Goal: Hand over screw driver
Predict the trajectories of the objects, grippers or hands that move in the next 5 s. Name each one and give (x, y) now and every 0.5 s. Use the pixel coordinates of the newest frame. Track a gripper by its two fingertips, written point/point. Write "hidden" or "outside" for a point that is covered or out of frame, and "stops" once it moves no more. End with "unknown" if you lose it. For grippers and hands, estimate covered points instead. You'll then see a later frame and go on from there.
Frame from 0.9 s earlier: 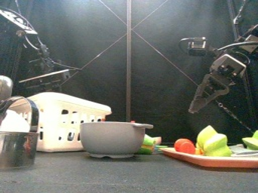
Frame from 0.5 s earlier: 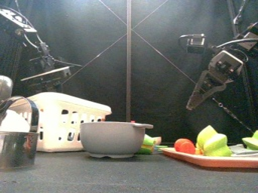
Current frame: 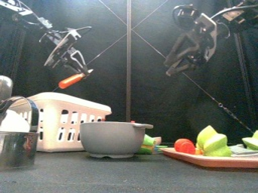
orange-handled screwdriver: (75, 79) (97, 61) (118, 42) (137, 28) (138, 28) (139, 27) (152, 29) (147, 36) (152, 28) (157, 30) (157, 39)
left gripper: (89, 73)/(85, 77) (109, 51)/(106, 55) (130, 28)/(127, 34) (147, 10)/(144, 17) (149, 9)/(147, 15) (152, 8)/(150, 15) (153, 13)/(151, 20) (155, 21)/(154, 28) (157, 12)/(155, 19) (157, 14)/(154, 22) (157, 21)/(156, 29)
right gripper: (165, 64)/(168, 75) (156, 49)/(158, 61) (147, 34)/(148, 47) (140, 20)/(142, 33) (140, 20)/(147, 29) (141, 21)/(148, 28) (155, 22)/(158, 29) (154, 23)/(156, 32) (151, 19)/(150, 38) (149, 24)/(148, 40) (152, 37)/(155, 42)

